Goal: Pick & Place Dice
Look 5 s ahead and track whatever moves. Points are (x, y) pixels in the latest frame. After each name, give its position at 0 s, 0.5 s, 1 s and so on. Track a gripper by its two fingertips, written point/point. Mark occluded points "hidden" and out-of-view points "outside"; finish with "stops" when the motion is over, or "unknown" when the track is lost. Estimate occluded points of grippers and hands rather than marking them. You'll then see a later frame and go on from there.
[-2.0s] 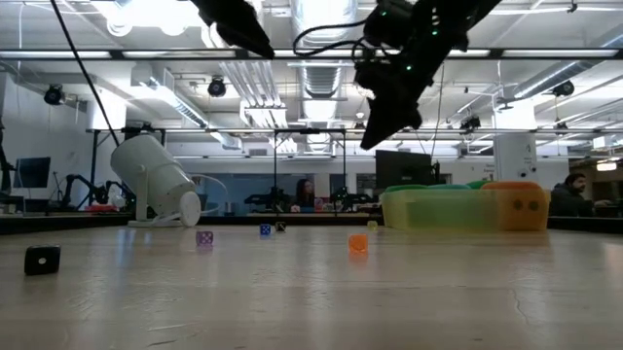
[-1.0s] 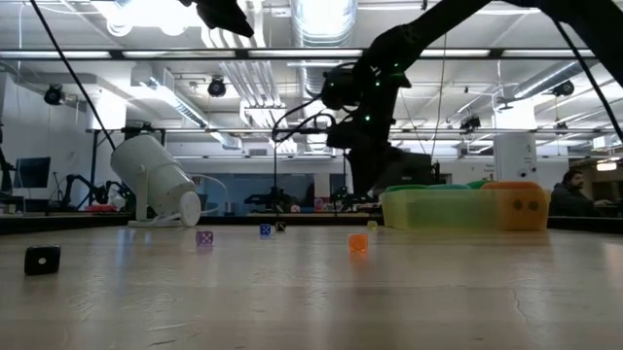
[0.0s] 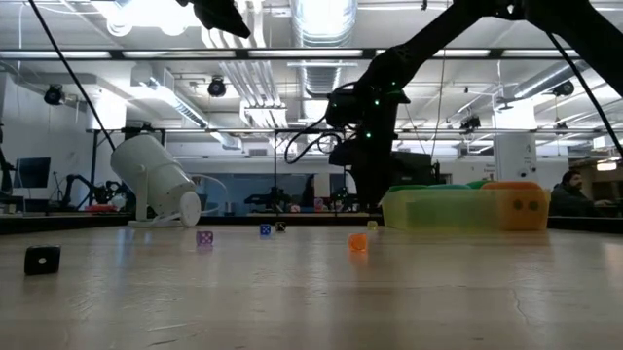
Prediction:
yellow die: (372, 225) (384, 225) stops
translucent green bin with colorful tubs: (465, 207) (471, 207) (473, 207) (475, 207) (476, 207) stops
robot's right gripper: (363, 208)/(370, 209) (364, 223)/(372, 222) (374, 220)/(380, 219) (376, 220)/(381, 218) (381, 220)/(384, 218) (383, 221)/(386, 219) (385, 223)/(387, 222) (383, 222)/(384, 222) stops

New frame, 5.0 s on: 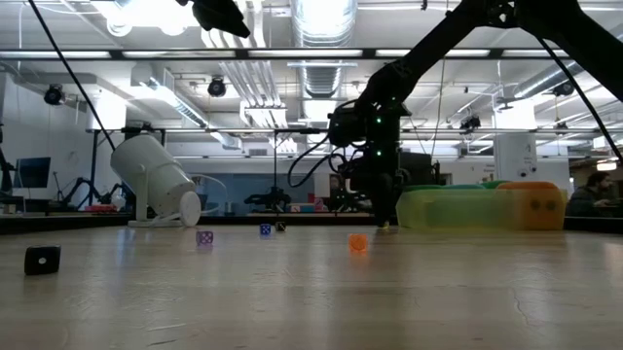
yellow die: (384, 225) (382, 202) (380, 179) (424, 150) hidden hidden hidden hidden hidden hidden hidden
robot's left gripper: (247, 37)/(240, 23) (248, 37)/(240, 23) (248, 36)/(241, 22) (248, 36)/(241, 22) (248, 36)/(241, 22) (248, 36)/(241, 22) (248, 36)/(242, 21) (226, 69)/(221, 55) (211, 140)/(198, 130) (210, 198)/(194, 193) (213, 239)/(194, 244)
robot's right gripper: (380, 225)/(383, 223) (382, 223)/(383, 223) (376, 177)/(378, 177) (420, 138)/(423, 139) (472, 179)/(475, 178) (477, 190)/(482, 189) (478, 186)/(489, 185) (455, 136)/(465, 139) (441, 90)/(446, 98) (439, 75)/(441, 85) (439, 76)/(441, 85)

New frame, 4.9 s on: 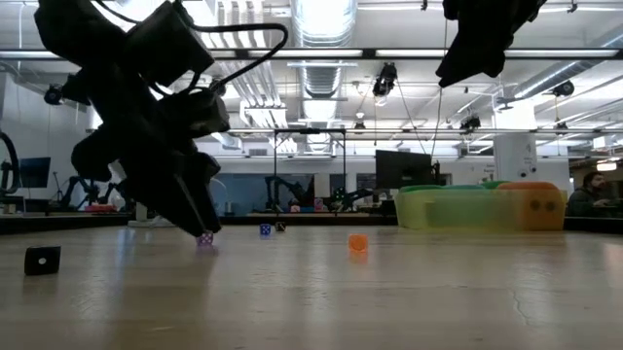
purple die: (204, 238) (204, 238) (204, 238) (220, 222) (293, 161) (345, 186) (365, 210) (358, 221) (351, 231) stops
robot's left gripper: (216, 231)/(198, 234) (214, 242)/(197, 245) (206, 245)/(197, 247) (213, 235)/(208, 236) (295, 154)/(294, 152) (348, 192)/(350, 192) (364, 212)/(367, 213) (362, 212)/(368, 215) (326, 185)/(329, 187) (246, 119)/(247, 116) (222, 91)/(218, 83)
robot's right gripper: (439, 76)/(441, 85) (439, 76)/(441, 85) (439, 76)/(441, 85) (439, 76)/(441, 85) (441, 73)/(442, 82) (442, 70)/(443, 79) (443, 66)/(444, 75) (442, 67)/(443, 75) (435, 81)/(436, 88) (396, 118)/(395, 120) (367, 138)/(367, 138)

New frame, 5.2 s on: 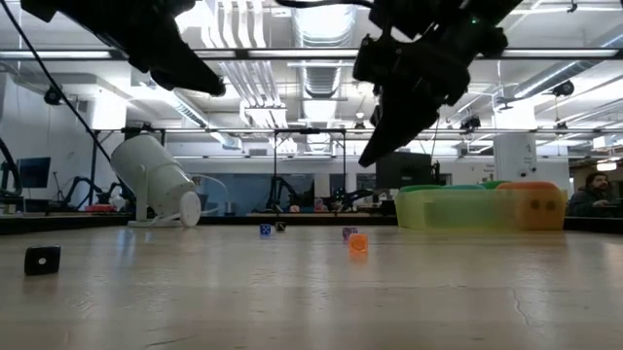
purple die: (349, 233) (349, 233) (349, 233) (346, 233) (340, 233) (340, 233) (339, 234) (339, 234) (354, 209) (390, 183) (425, 156)
robot's right gripper: (363, 163)/(363, 163) (348, 170)/(346, 172) (339, 183)/(349, 191) (335, 220)/(345, 222) (331, 209)/(339, 210) (334, 220)/(342, 220) (336, 237)/(344, 236) (336, 236)/(339, 235) (355, 211)/(357, 210) (378, 145)/(380, 145) (421, 143)/(424, 142)

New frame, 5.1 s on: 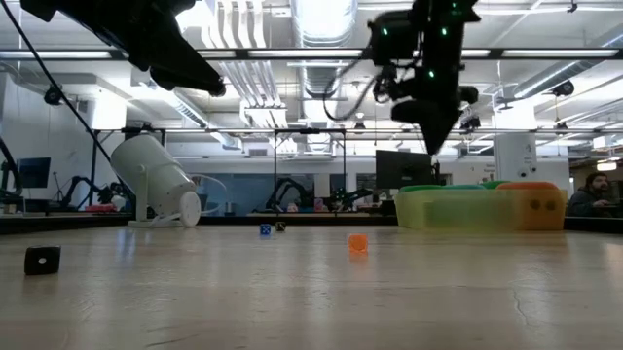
robot's right gripper: (432, 152)/(435, 151) (479, 188)/(482, 186) (482, 195)/(489, 191) (480, 197)/(492, 190) (481, 198)/(490, 190) (475, 198)/(485, 192) (469, 188)/(476, 183) (471, 187)/(475, 184) (459, 189)/(471, 185) (430, 183)/(443, 180) (438, 194)/(451, 190)

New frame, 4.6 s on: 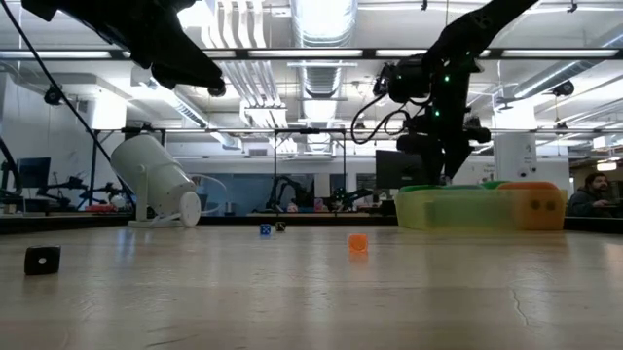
robot's left gripper: (223, 84)/(220, 75) (223, 84)/(220, 75) (223, 85)/(220, 75) (215, 95)/(210, 85) (201, 108)/(195, 97) stops
robot's right gripper: (433, 185)/(446, 181) (441, 197)/(454, 195) (437, 182)/(450, 180) (423, 132)/(434, 134) (401, 128)/(405, 132) (370, 156)/(364, 164) (347, 212)/(342, 215) (354, 221)/(349, 223) (356, 232)/(351, 231) stops

